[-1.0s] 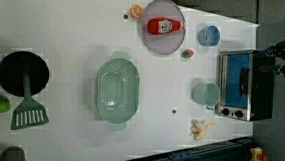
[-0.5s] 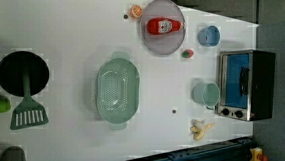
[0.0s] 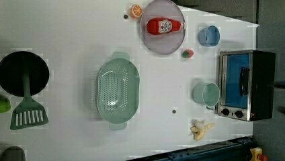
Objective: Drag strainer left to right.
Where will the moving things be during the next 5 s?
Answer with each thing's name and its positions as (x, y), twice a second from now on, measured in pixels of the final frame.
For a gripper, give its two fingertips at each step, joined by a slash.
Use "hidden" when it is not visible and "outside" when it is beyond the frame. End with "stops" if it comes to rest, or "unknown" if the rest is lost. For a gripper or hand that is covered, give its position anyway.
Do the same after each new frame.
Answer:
green oval strainer: (117, 91) (117, 91) (117, 91) (117, 91) (122, 92) (129, 91) (144, 87) (160, 86) (173, 87) (184, 87) (191, 88)
black two-finger gripper: (273, 85)/(283, 113) (169, 92)/(181, 116) (128, 94)/(138, 117) (121, 87)/(126, 109) (122, 84)/(126, 104) (131, 83)/(134, 103) (148, 78)/(149, 97) (164, 75)/(164, 94) (176, 75)/(177, 93) (187, 76)/(187, 93) (194, 77)/(195, 95)

